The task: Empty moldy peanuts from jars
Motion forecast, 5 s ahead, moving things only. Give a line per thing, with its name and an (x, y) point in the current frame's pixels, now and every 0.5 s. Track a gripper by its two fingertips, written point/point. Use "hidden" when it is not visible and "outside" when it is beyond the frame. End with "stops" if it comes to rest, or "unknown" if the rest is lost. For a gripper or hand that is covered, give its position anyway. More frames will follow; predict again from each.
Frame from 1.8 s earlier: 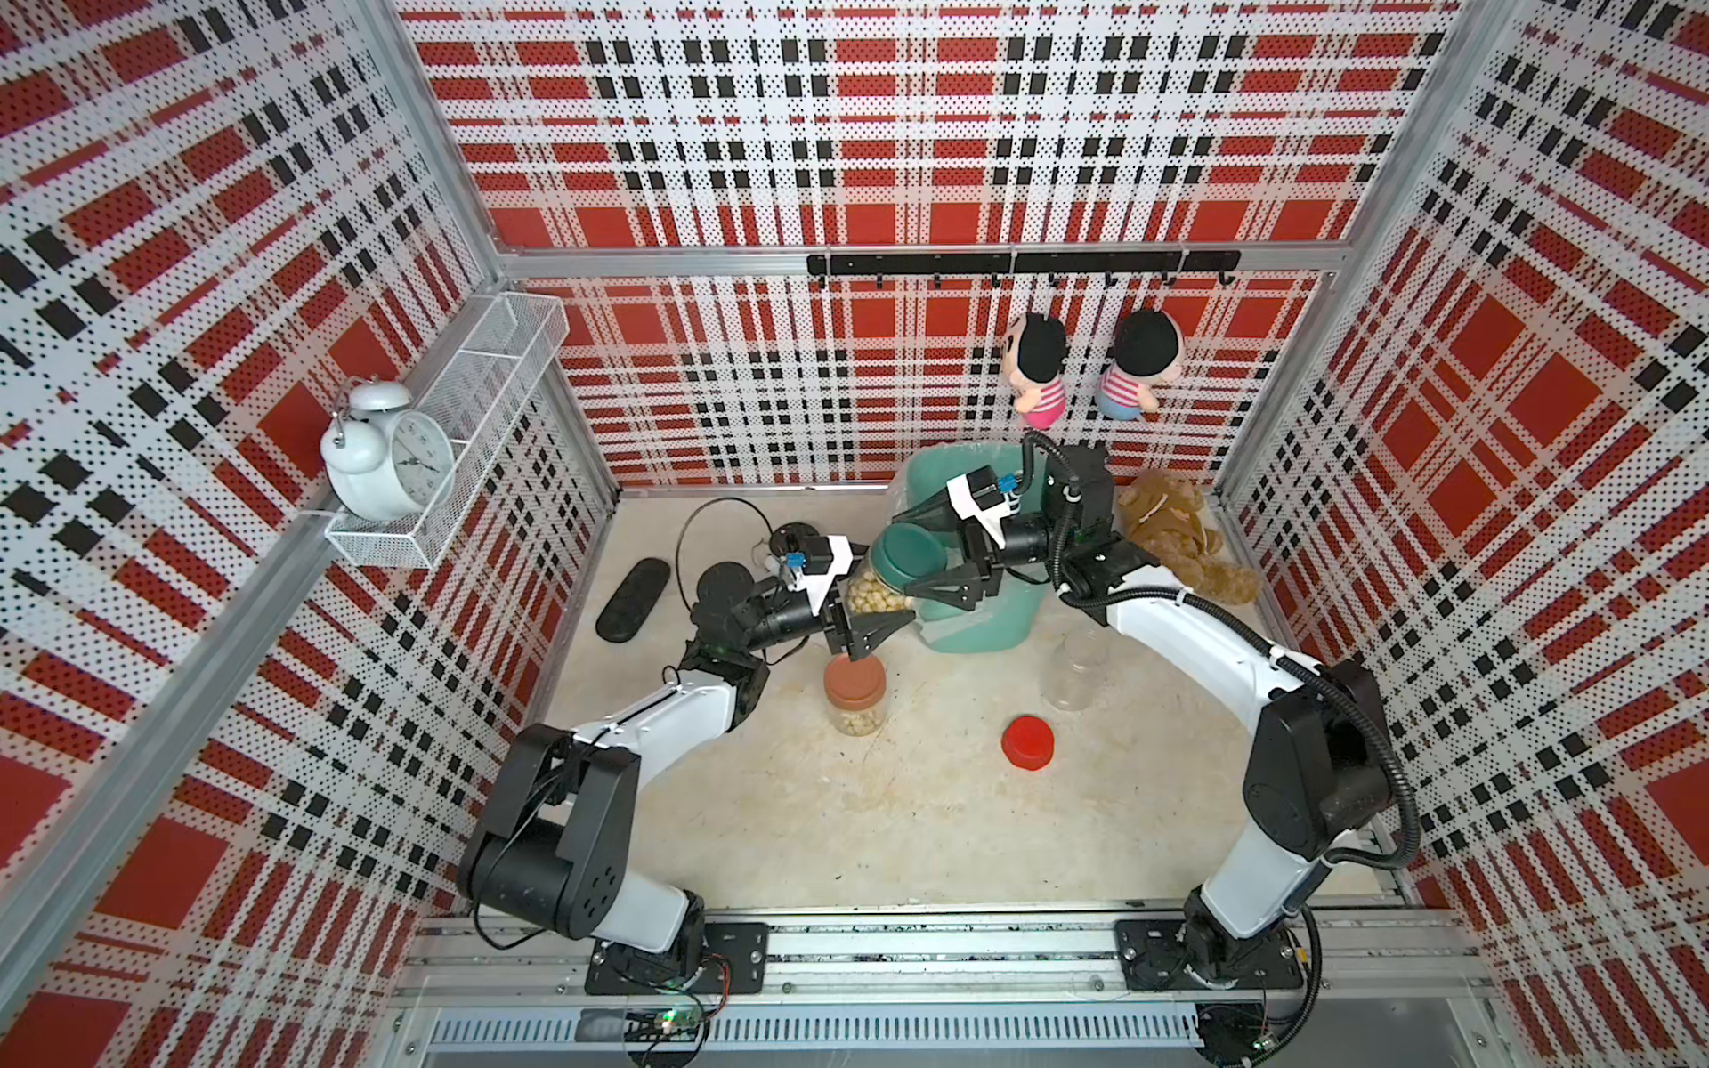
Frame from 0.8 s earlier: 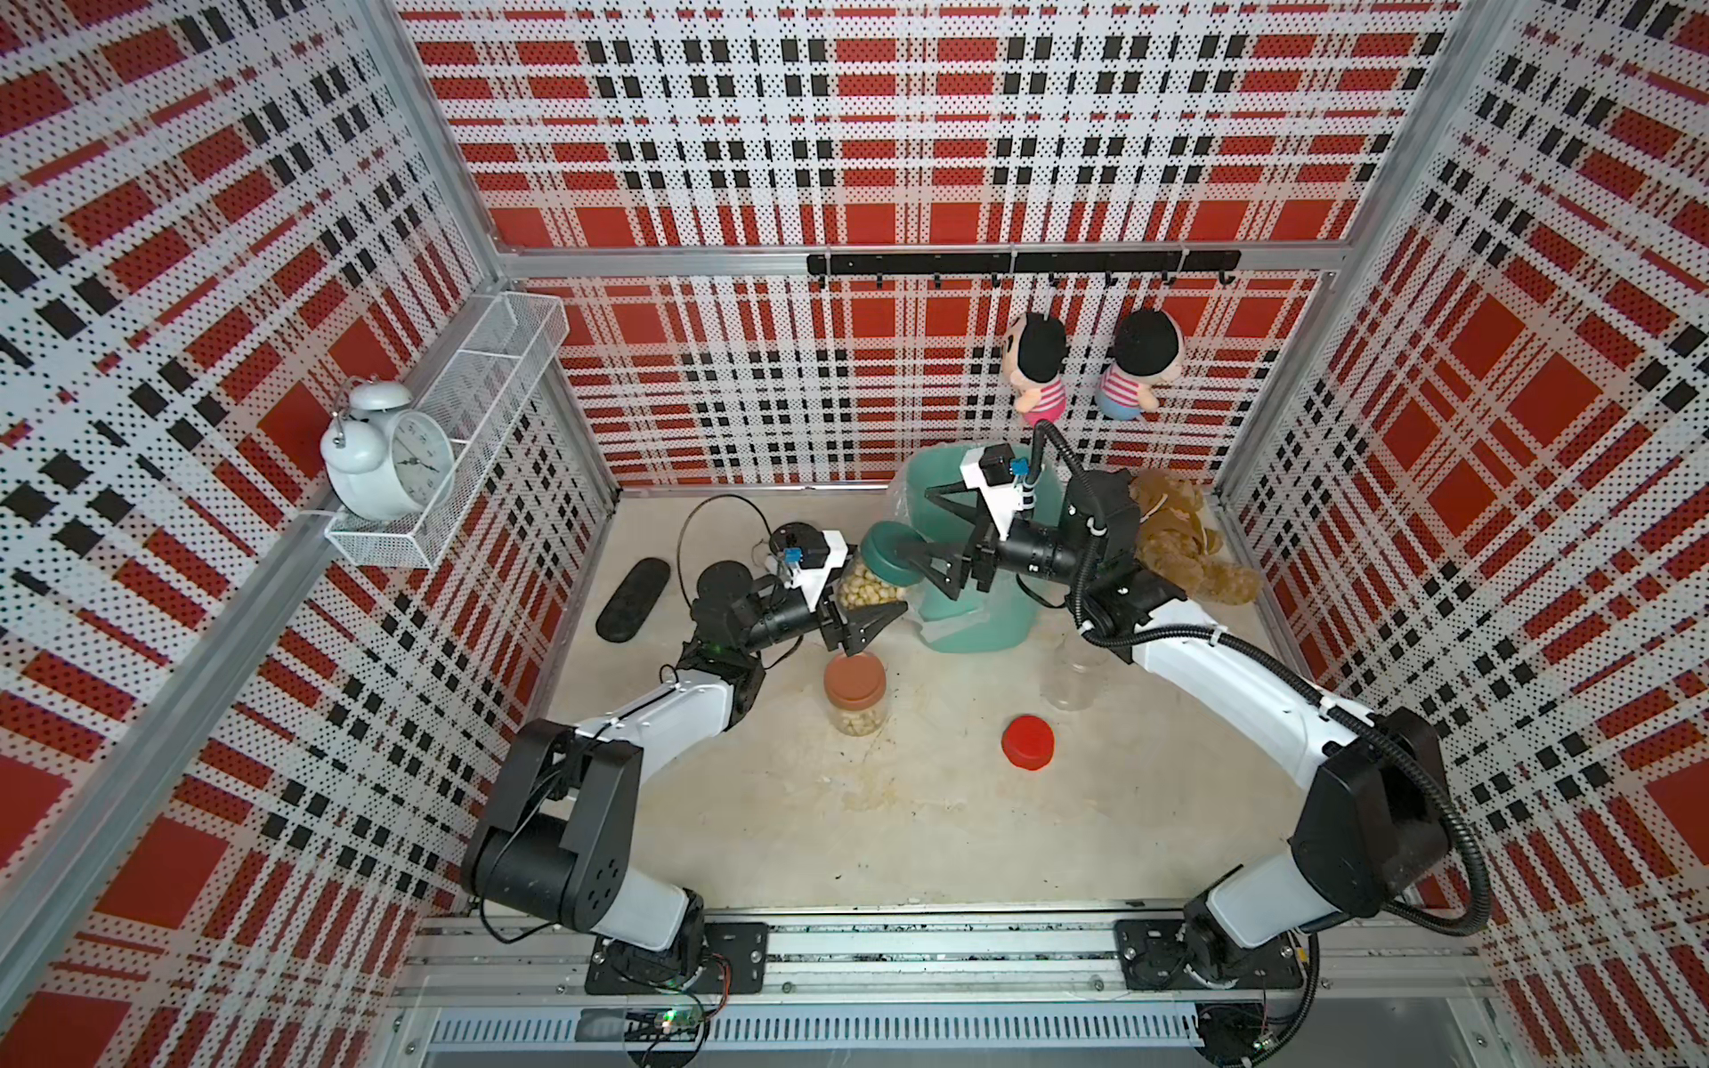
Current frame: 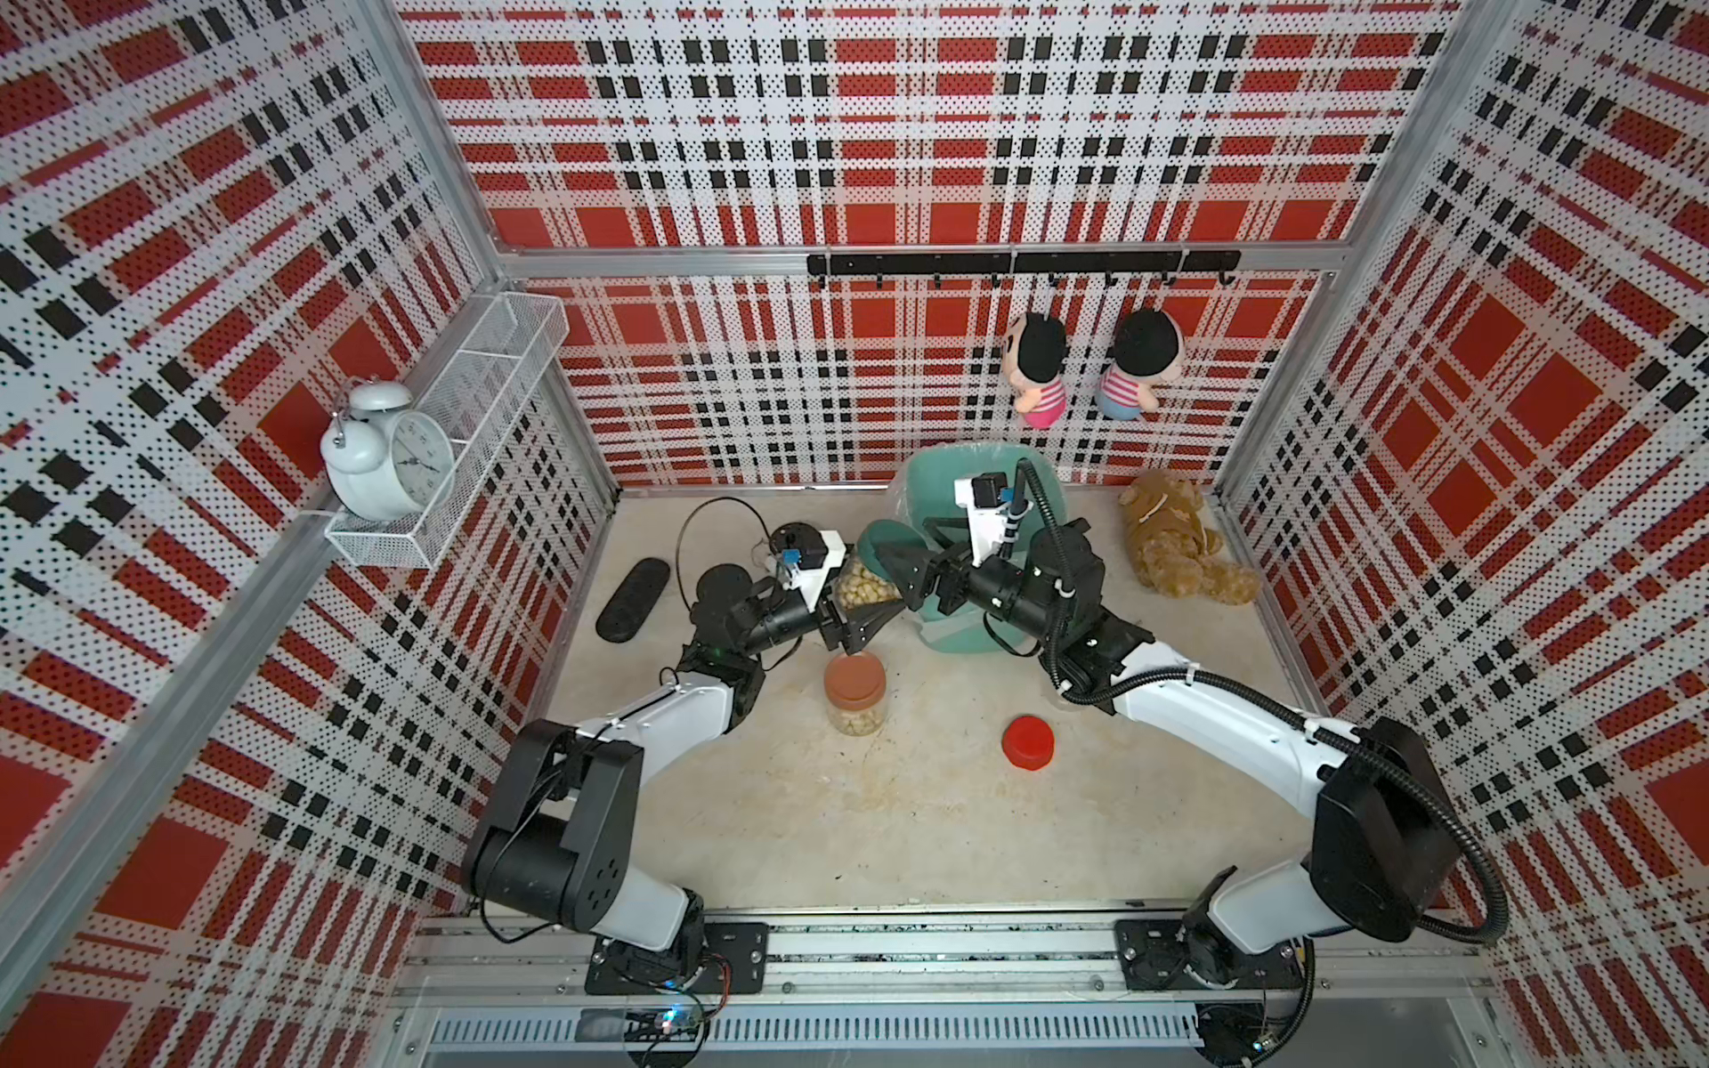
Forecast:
clear peanut jar: (873, 571) (871, 571) (871, 571) (871, 573) (871, 574) (871, 565) (851, 557) (842, 557) (833, 554) (833, 533) (884, 484)
dark green lid: (892, 550) (889, 550) (889, 550) (899, 546) (908, 542) (966, 587) (965, 679) (959, 727) stops
robot's left gripper: (876, 552)/(904, 602) (875, 552)/(903, 602) (875, 553)/(903, 603) (878, 555)/(903, 607) (875, 553)/(901, 605) (870, 549)/(898, 598) (844, 534)/(879, 576) (834, 536)/(872, 577) (823, 531)/(862, 572) (824, 522)/(863, 564) (865, 452)/(905, 504)
robot's right gripper: (876, 551)/(922, 526) (866, 562)/(909, 537) (864, 568)/(899, 539) (887, 584)/(894, 526) (899, 573)/(908, 513) (953, 600)/(980, 540) (937, 709)/(971, 666) (937, 746)/(979, 716) (927, 746)/(976, 715) (926, 727)/(975, 693) (986, 673)/(1046, 644)

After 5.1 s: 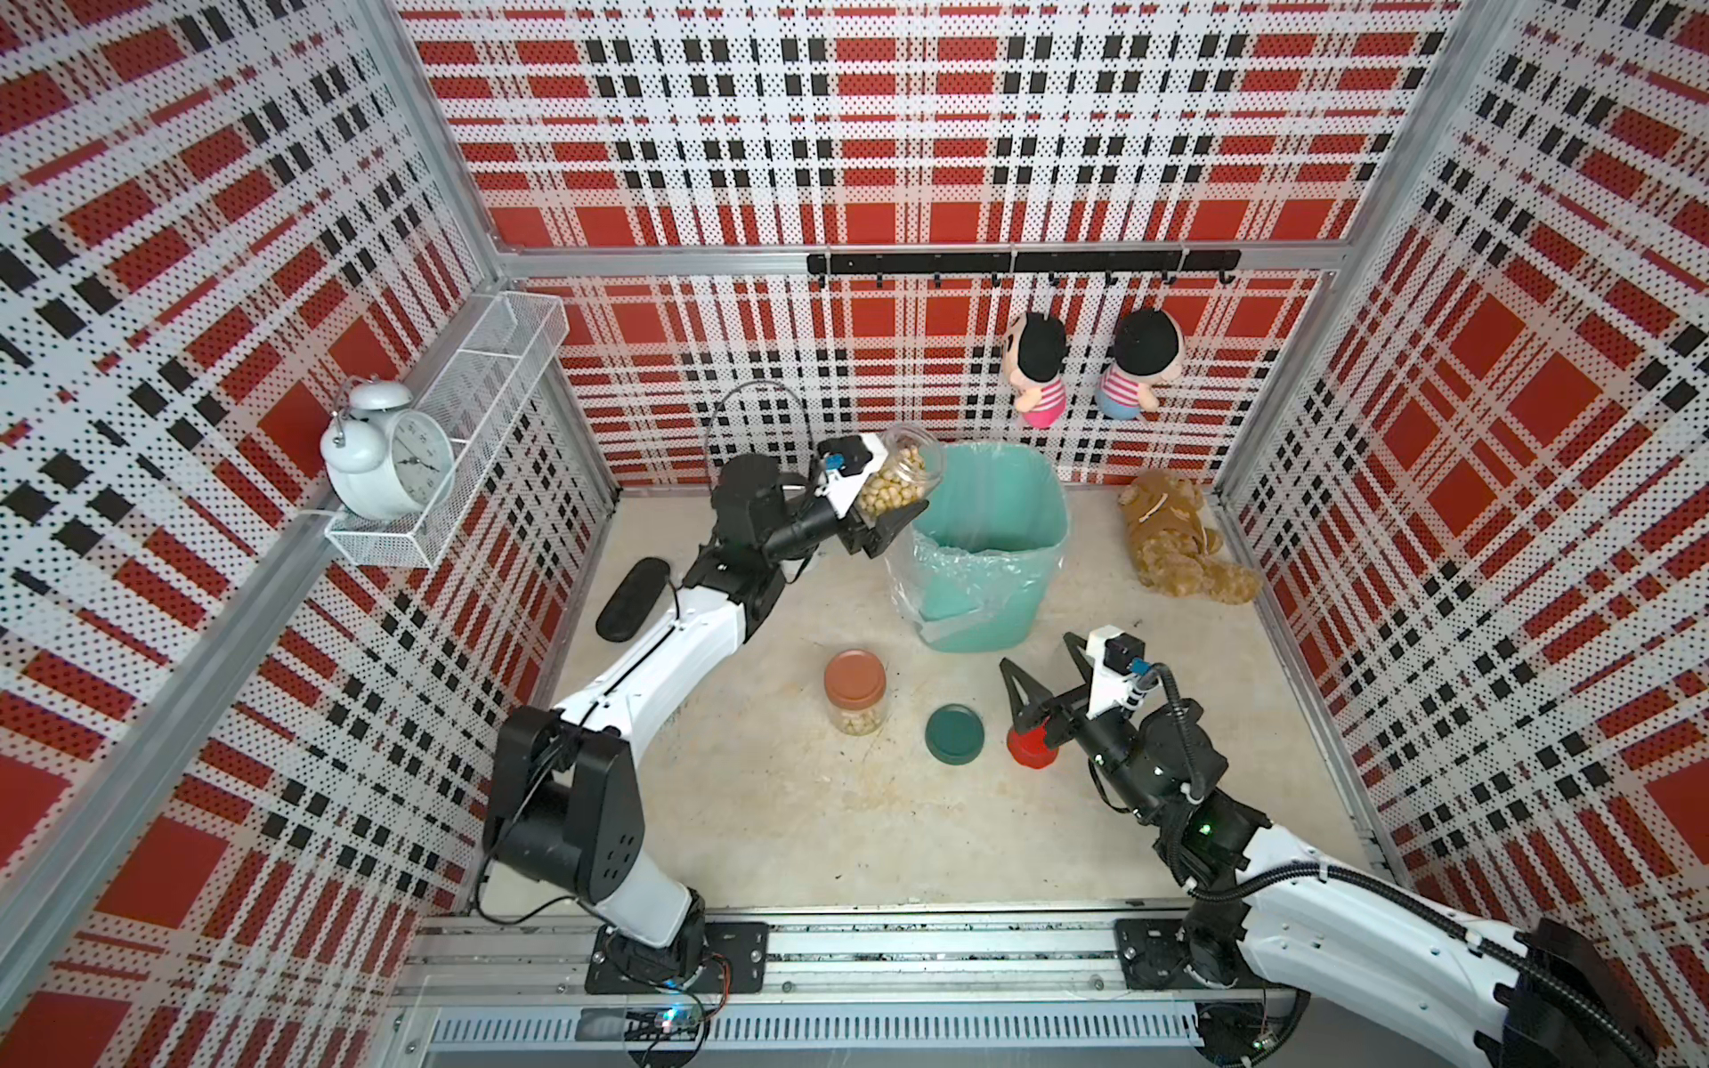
clear peanut jar: (897, 473) (949, 446) (981, 437) (966, 457) (943, 469) (943, 465) (945, 454) (929, 462) (947, 447) (947, 438) (936, 436)
robot's left gripper: (886, 447)/(923, 501) (946, 429)/(973, 490) (989, 419)/(992, 486) (972, 439)/(952, 497) (980, 450)/(934, 493) (987, 446)/(941, 487) (987, 432)/(942, 474) (965, 442)/(920, 482) (972, 408)/(932, 455) (948, 432)/(932, 494) (952, 430)/(932, 491)
robot's right gripper: (1004, 662)/(1066, 638) (1045, 637)/(1111, 620) (1037, 645)/(1101, 623) stops

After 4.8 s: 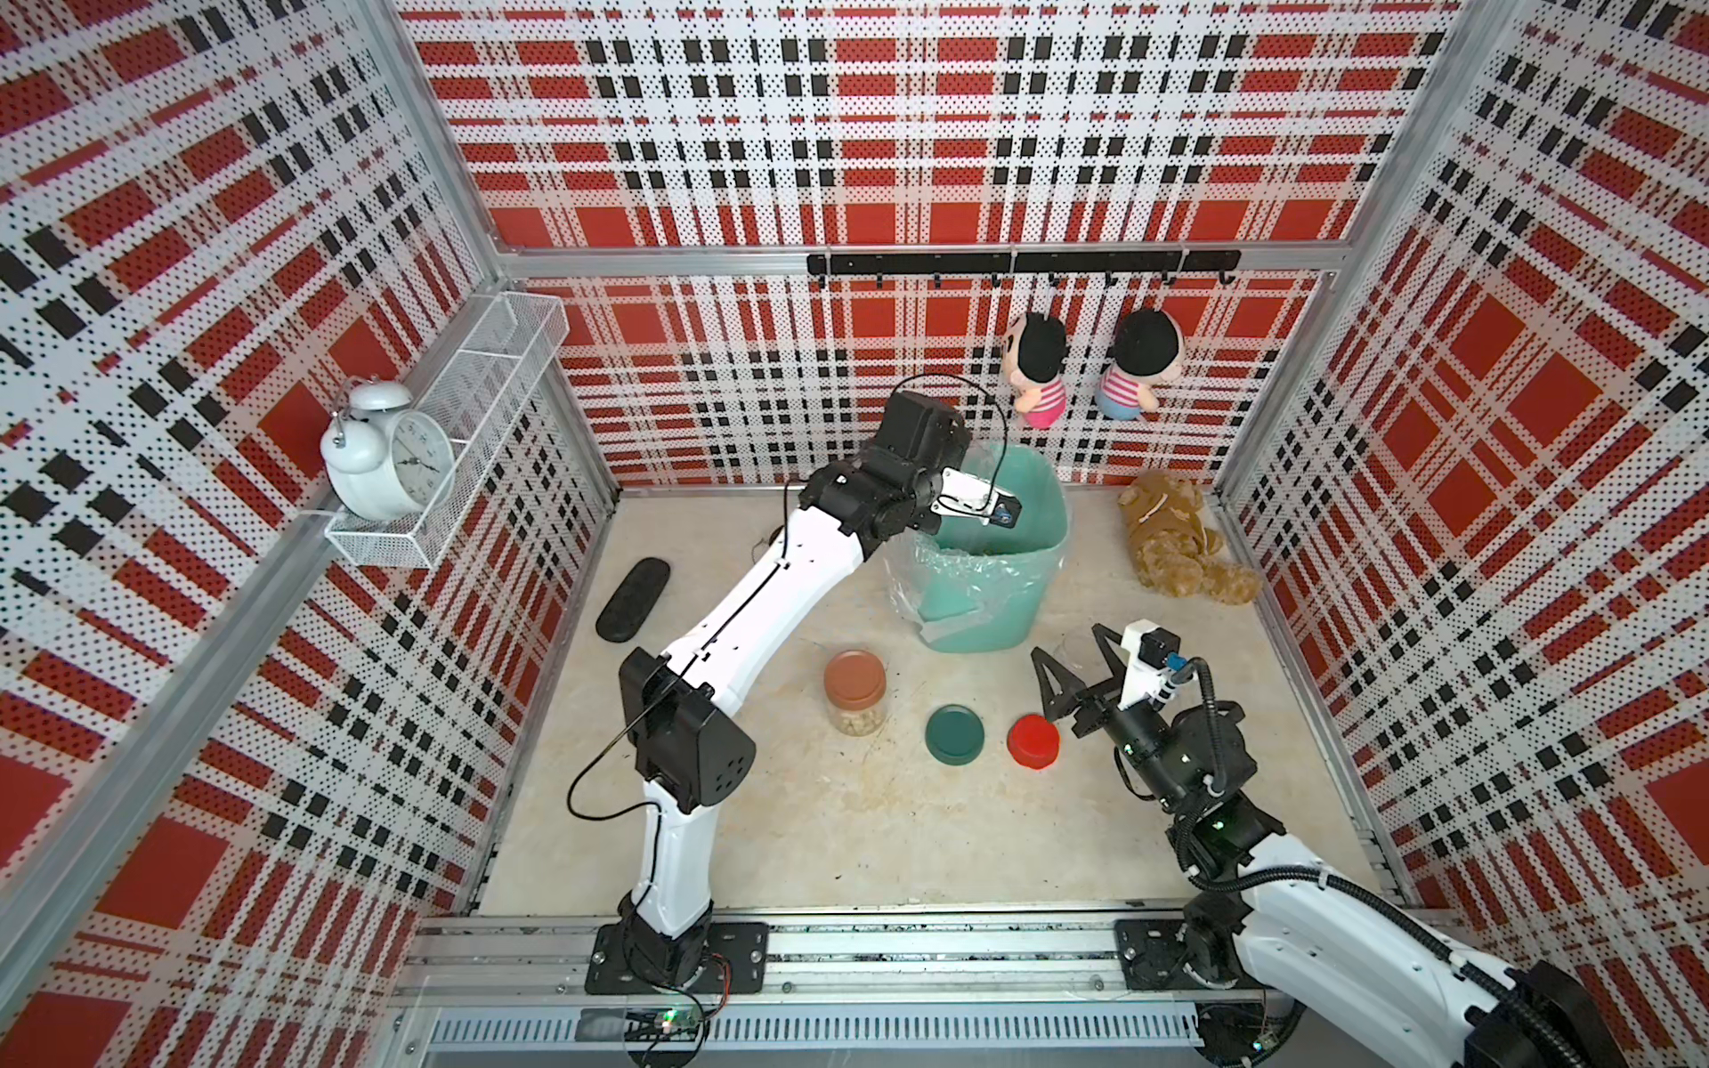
clear peanut jar: (945, 435) (922, 437) (907, 437) (907, 447) (931, 450) (936, 445) (943, 446) (967, 435) (971, 414) (937, 442) (856, 467)
robot's left gripper: (956, 437)/(936, 498) (924, 438)/(898, 494) (914, 446)/(881, 497) (946, 418)/(903, 464) (972, 403)/(932, 447) (956, 422)/(918, 462) (985, 394)/(947, 433) (992, 417)/(953, 459) (967, 420)/(942, 478) (939, 427)/(921, 488) (848, 454)/(885, 507)

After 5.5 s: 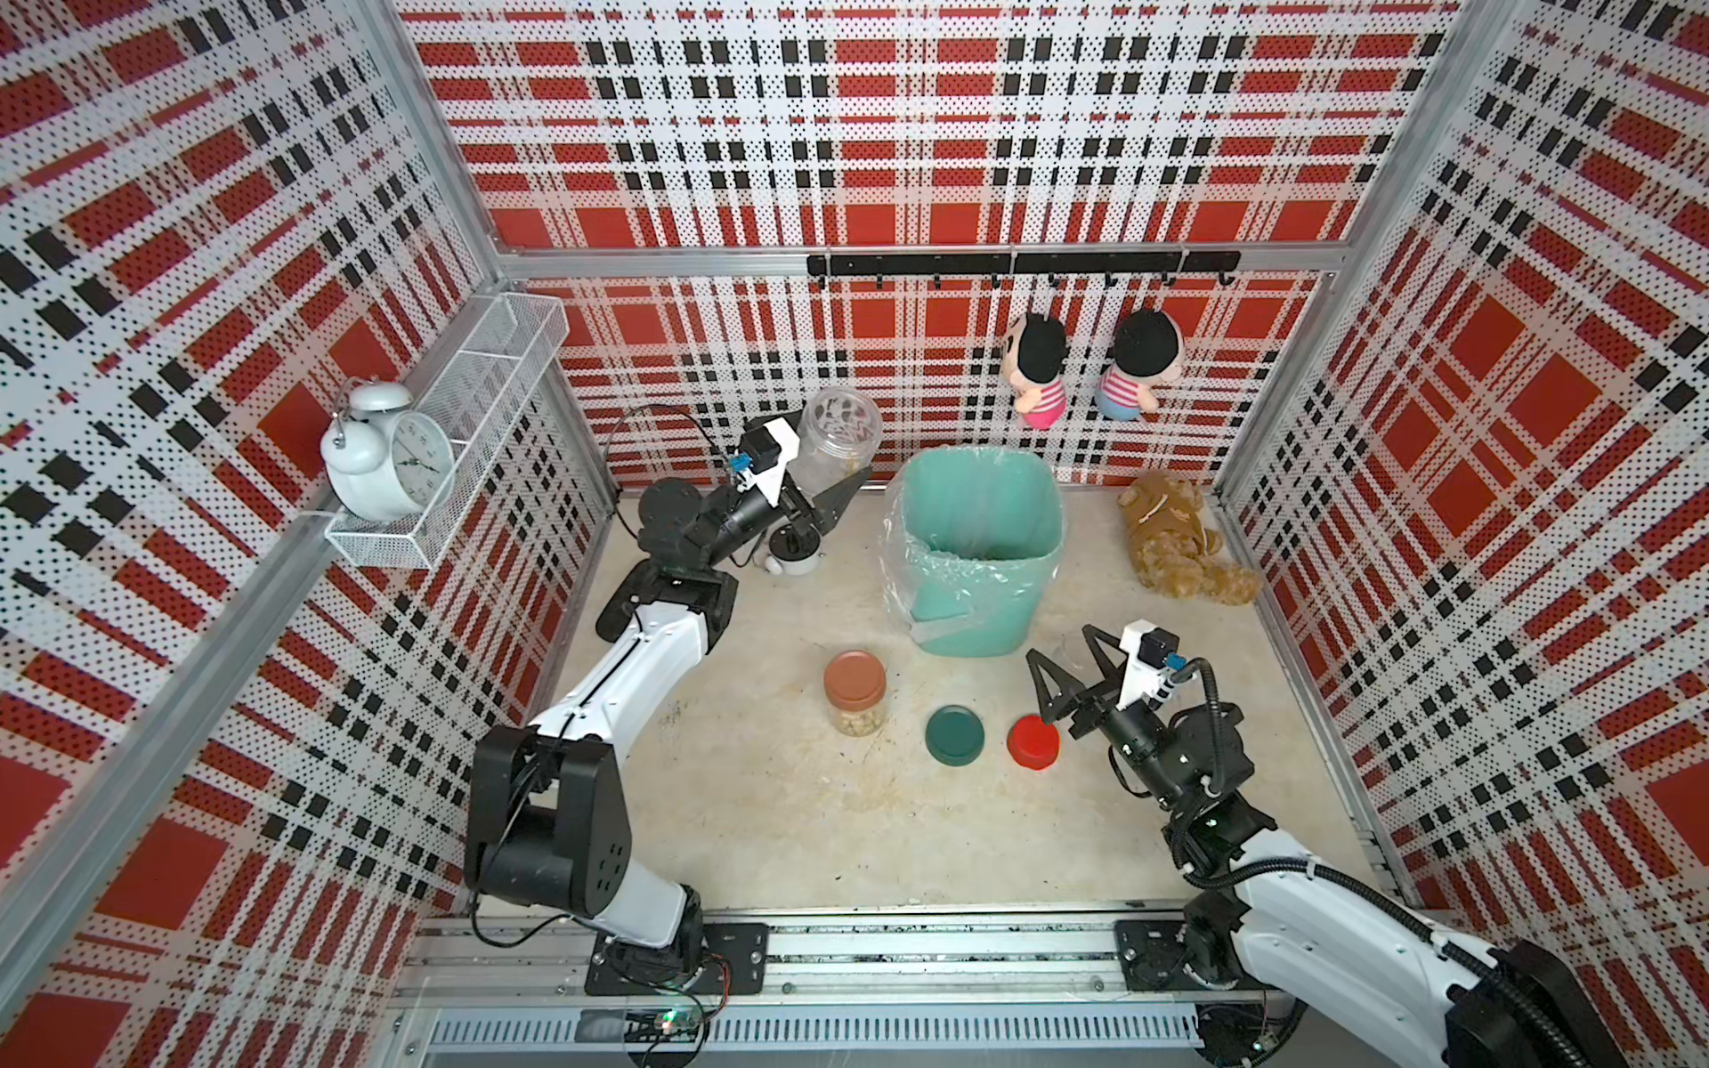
clear peanut jar: (833, 438) (908, 428) (965, 431) (944, 445) (934, 447) (942, 437) (951, 436) (954, 438) (938, 441) (907, 450) (900, 437)
robot's left gripper: (825, 412)/(870, 468) (885, 396)/(926, 459) (973, 403)/(953, 460) (967, 441)/(925, 482) (969, 427)/(927, 468) (960, 443)/(919, 484) (981, 403)/(943, 449) (970, 423)/(942, 479) (953, 419)/(923, 474) (916, 453)/(877, 500) (927, 398)/(887, 448)

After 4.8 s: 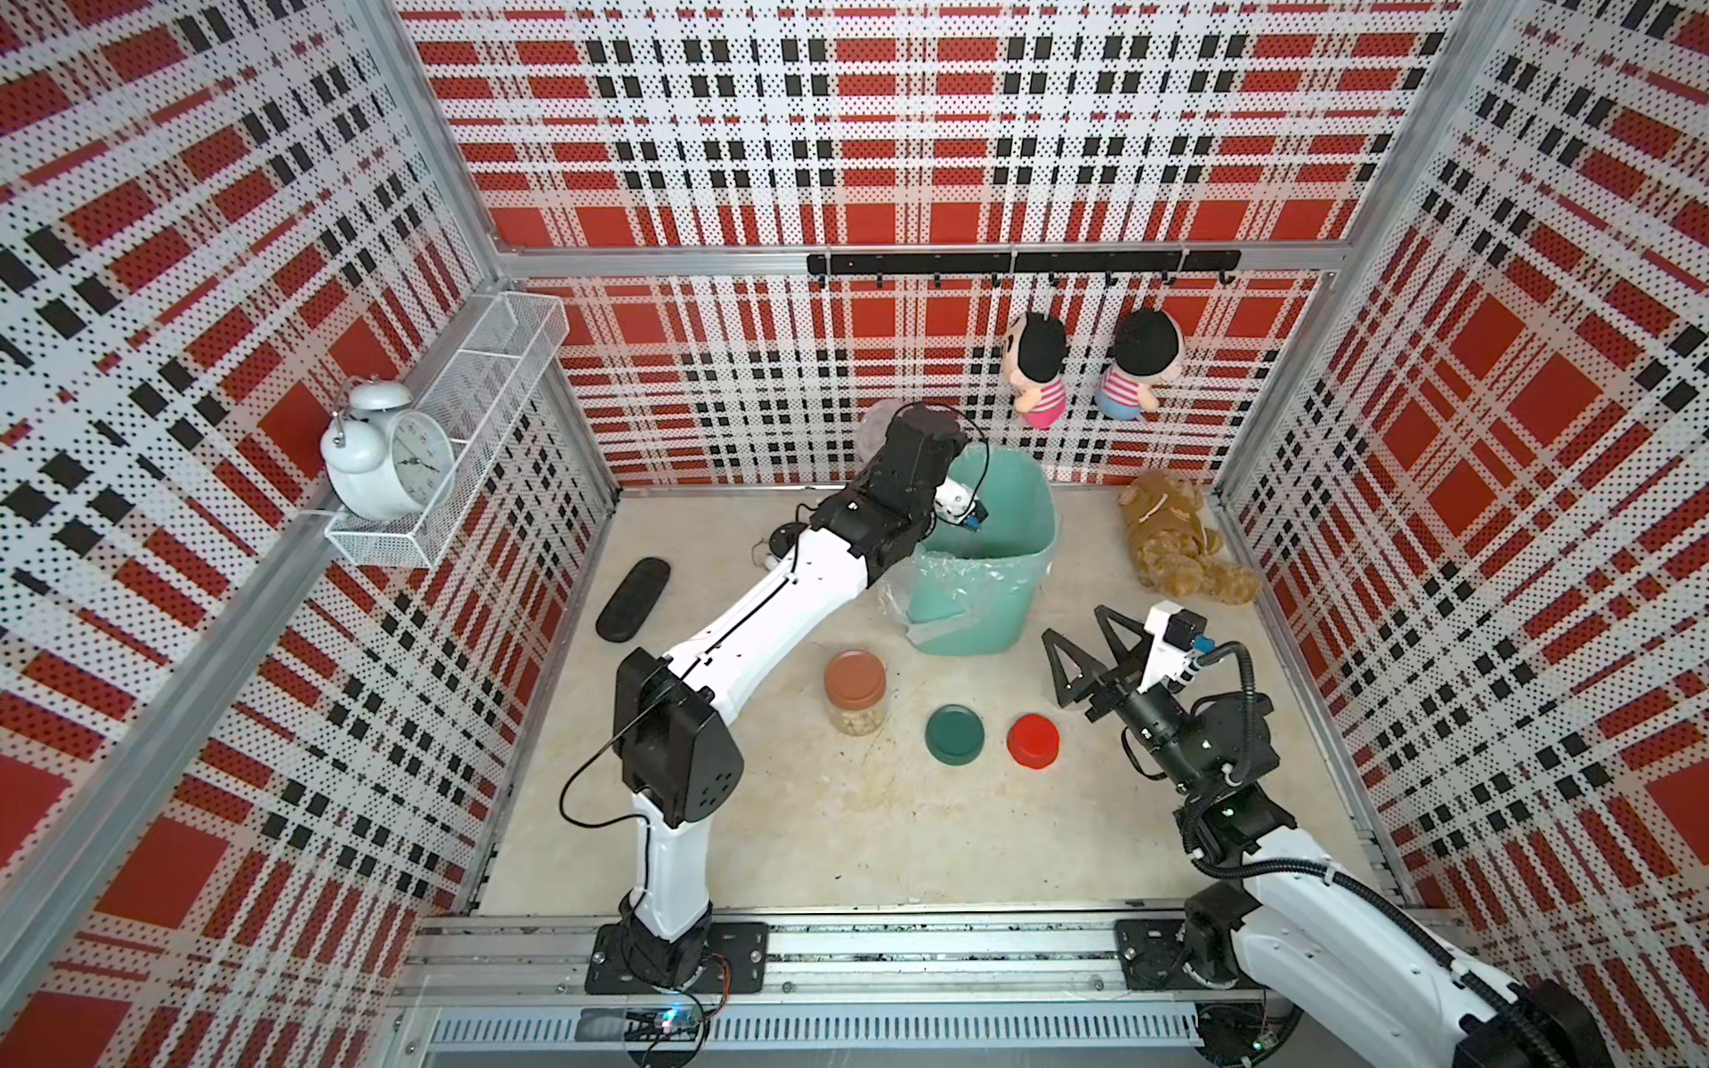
clear peanut jar: (897, 438) (903, 436) (908, 436) (913, 439) (924, 450) (905, 459) (924, 425) (868, 454) (892, 419) (876, 467) (889, 422)
robot's left gripper: (926, 414)/(886, 462) (920, 446)/(881, 492) (930, 430)/(897, 481) (945, 404)/(914, 458) (956, 416)/(924, 469) (931, 429)/(899, 481) (952, 391)/(919, 443) (899, 425)/(869, 478) (918, 384)/(887, 439) (900, 442)/(868, 493) (917, 395)/(880, 446)

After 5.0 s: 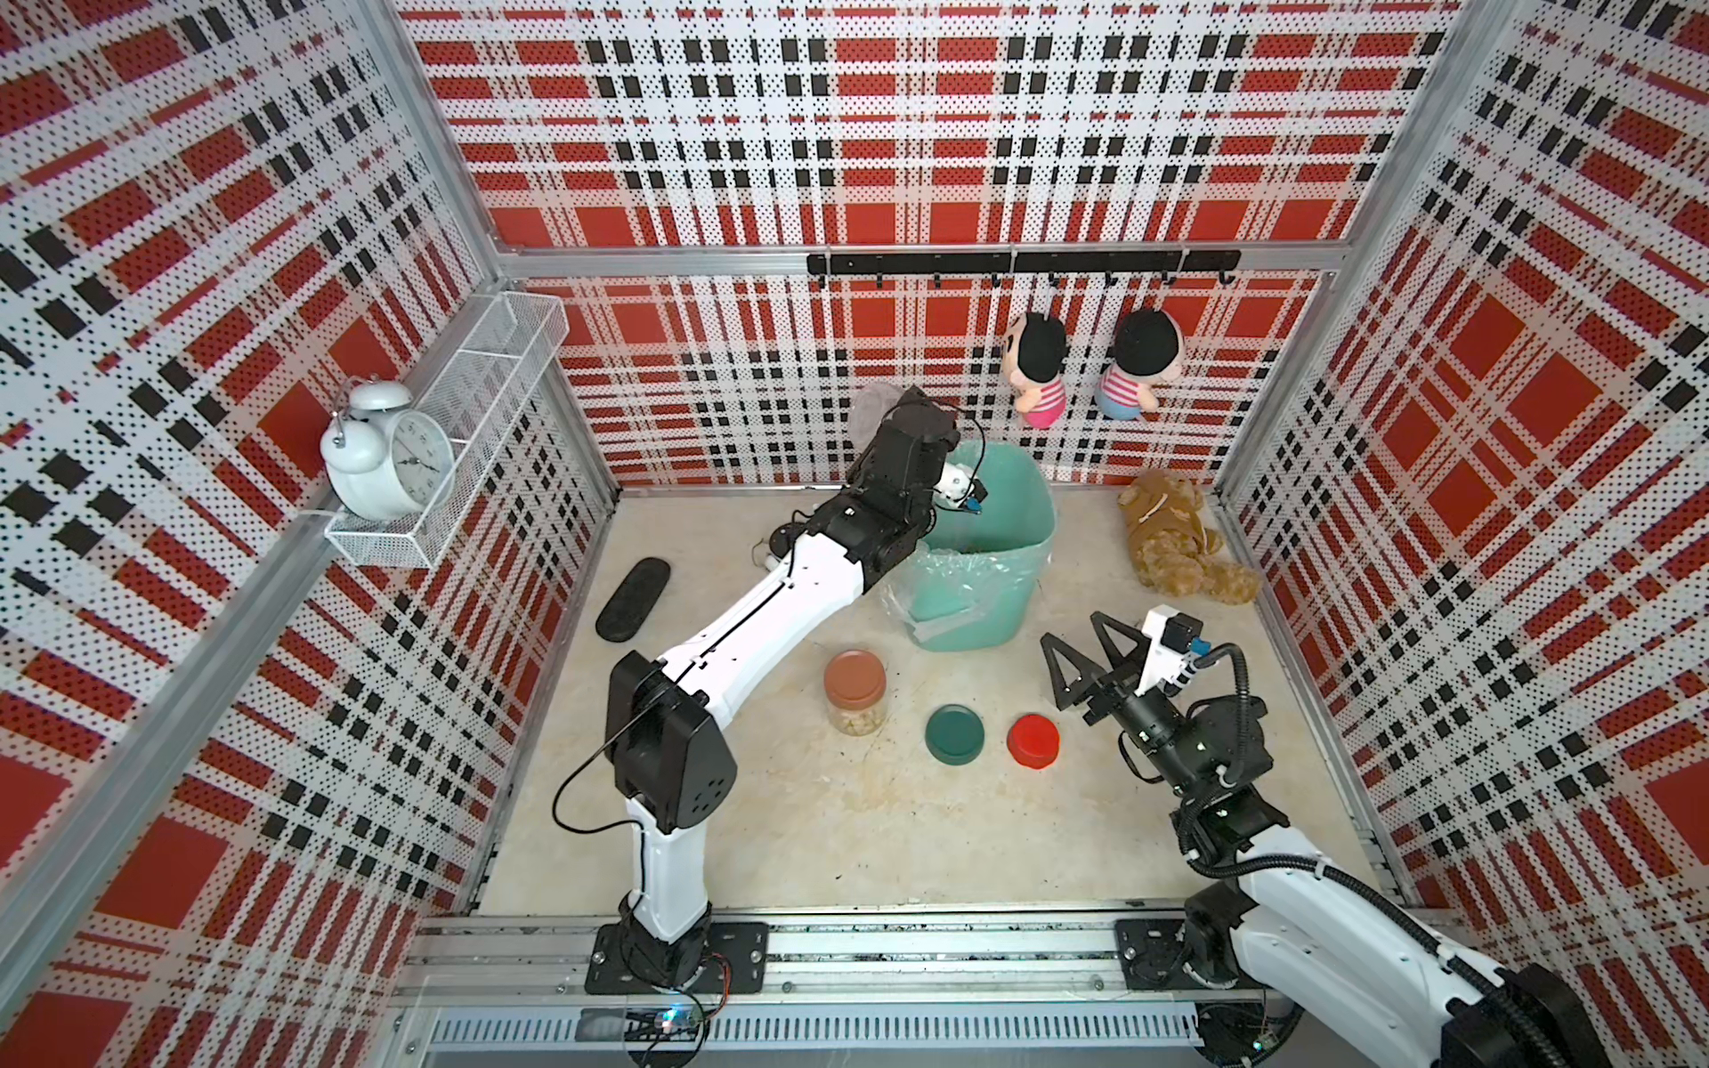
clear peanut jar: (889, 422) (888, 415) (882, 444) (901, 428) (912, 447) (895, 447) (889, 443) (874, 447) (878, 428) (885, 429) (884, 470)
robot's left gripper: (917, 395)/(880, 446) (914, 421)/(874, 468) (904, 446)/(864, 491) (925, 393)/(896, 451) (913, 435)/(886, 493) (932, 416)/(893, 463) (919, 414)/(878, 462) (914, 392)/(874, 441) (902, 443)/(862, 488) (922, 379)/(883, 429) (908, 435)/(870, 484)

